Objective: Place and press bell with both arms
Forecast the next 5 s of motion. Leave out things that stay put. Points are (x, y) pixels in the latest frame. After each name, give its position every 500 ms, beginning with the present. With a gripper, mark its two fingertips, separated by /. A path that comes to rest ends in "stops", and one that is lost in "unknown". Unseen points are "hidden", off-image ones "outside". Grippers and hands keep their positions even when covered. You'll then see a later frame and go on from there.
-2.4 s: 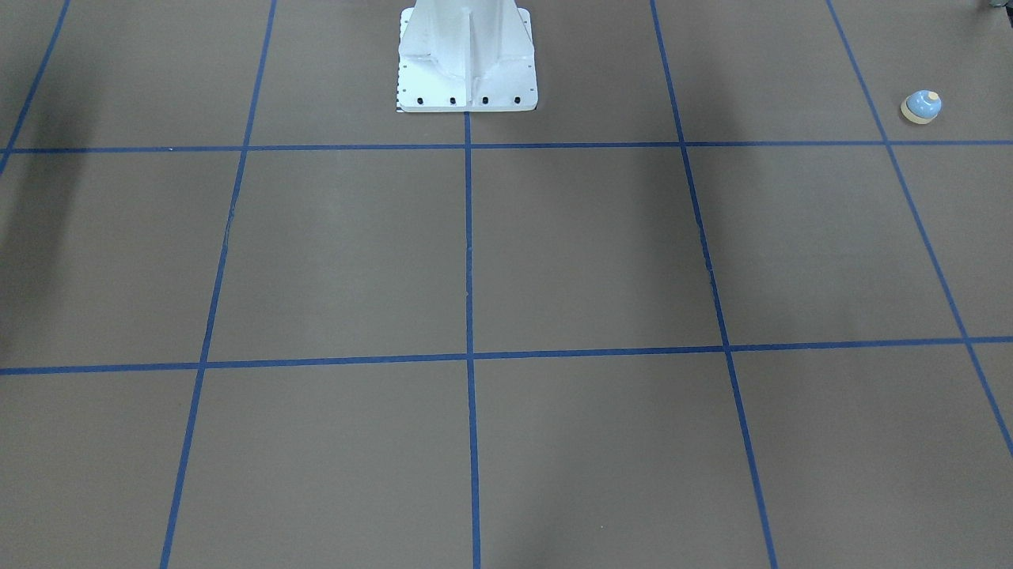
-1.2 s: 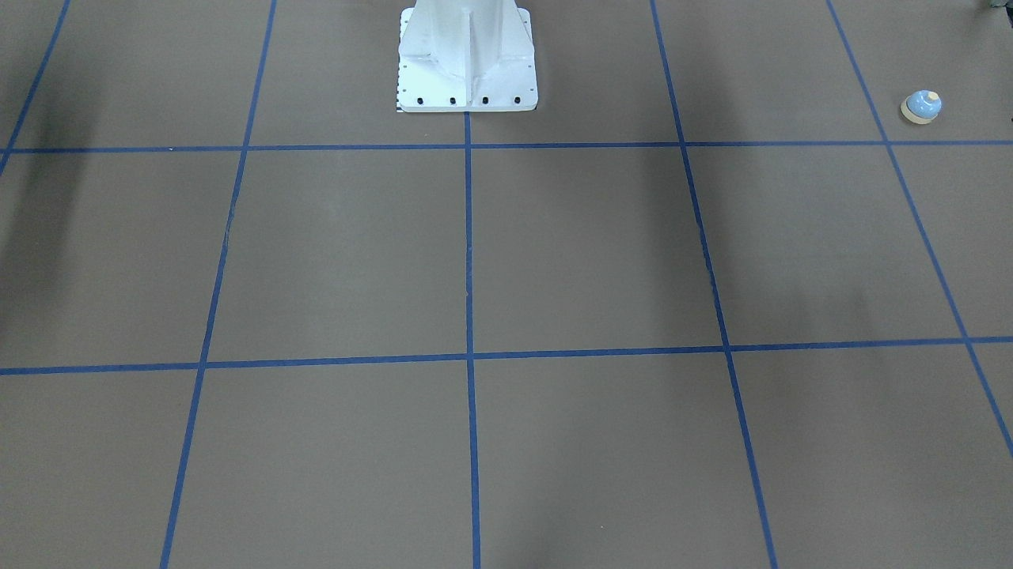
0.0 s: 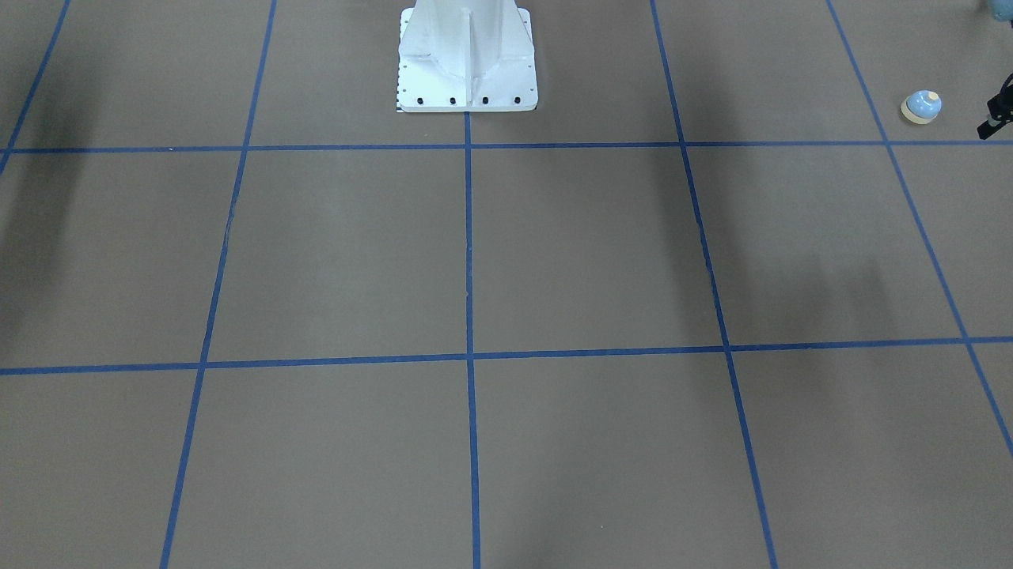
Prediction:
robot's left gripper: outside/(982, 136) (999, 145)/(948, 140) (995, 125)/(947, 126) (986, 115)/(942, 117) (969, 123)/(924, 117) (962, 118)/(917, 109) (950, 115)/(907, 105) (948, 112)/(905, 102) stops

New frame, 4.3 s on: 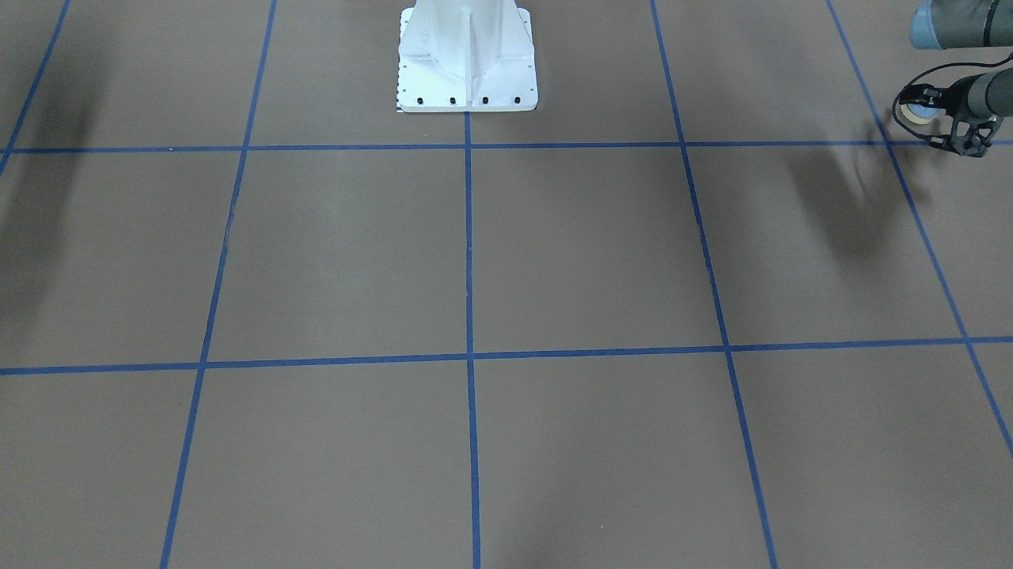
light blue bell: (921, 107) (921, 107) (920, 108) (904, 113) (874, 129) (820, 161) (712, 218) hidden hidden hidden hidden
robot's left gripper: (947, 110)/(904, 100) (944, 111)/(903, 100) (937, 110)/(905, 101) (921, 115)/(892, 106) (895, 124)/(865, 111) (842, 167)/(808, 153) (727, 224)/(688, 213) (570, 274)/(528, 272) (512, 292)/(472, 294) (498, 291)/(459, 296) (489, 285)/(450, 290)

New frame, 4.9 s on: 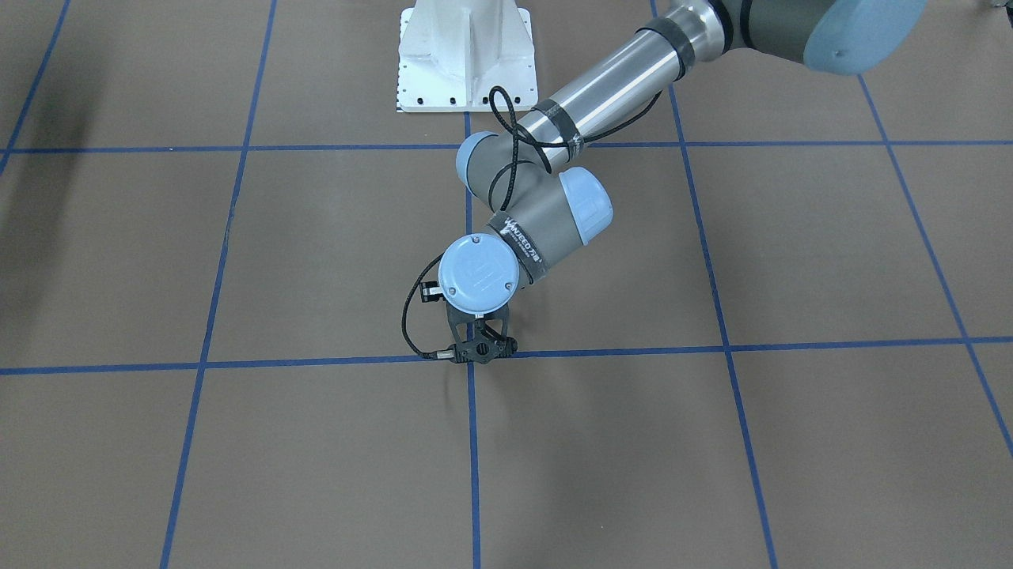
robot's left gripper: (491, 287)/(452, 291) (483, 281)/(445, 285) (488, 283)/(442, 287) (501, 287)/(446, 291) (612, 237)/(559, 237) (758, 206)/(707, 203) (851, 202)/(798, 194) (866, 201)/(813, 193) stops
robot's right gripper: outside outside outside outside outside (205, 264)/(141, 274) (394, 244)/(343, 247) (455, 263)/(439, 264) (459, 274)/(459, 274) (461, 277)/(461, 277) (466, 286)/(466, 286)

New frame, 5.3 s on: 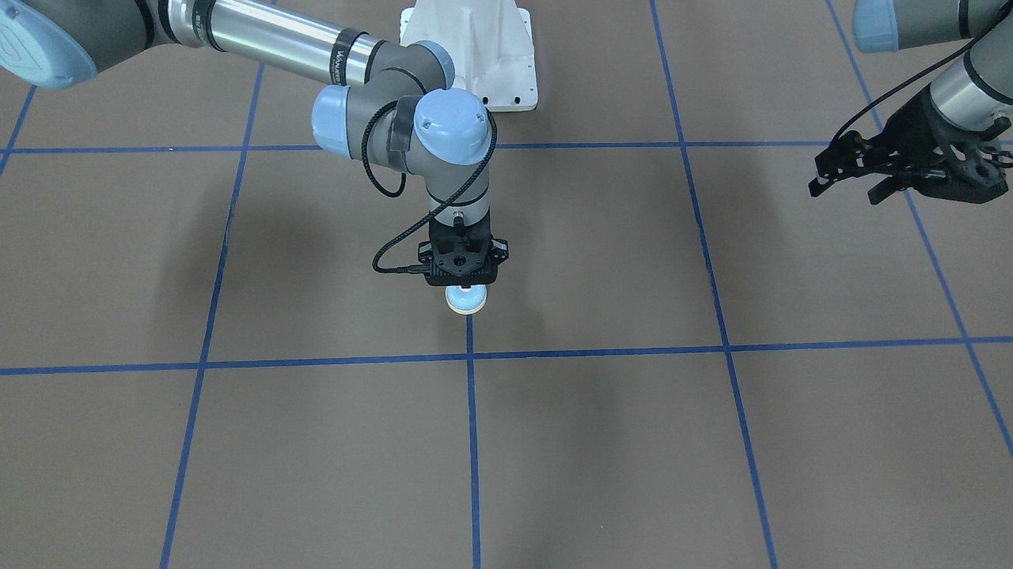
robot's left gripper: (868, 200)/(813, 192) (868, 199)/(812, 191) (875, 201)/(819, 191) (957, 207)/(898, 192) outside/(995, 196) outside outside outside stops
robot's right gripper: (467, 286)/(467, 286) (472, 279)/(472, 279) (378, 263)/(378, 263) (188, 258)/(187, 258) outside outside outside outside outside outside outside

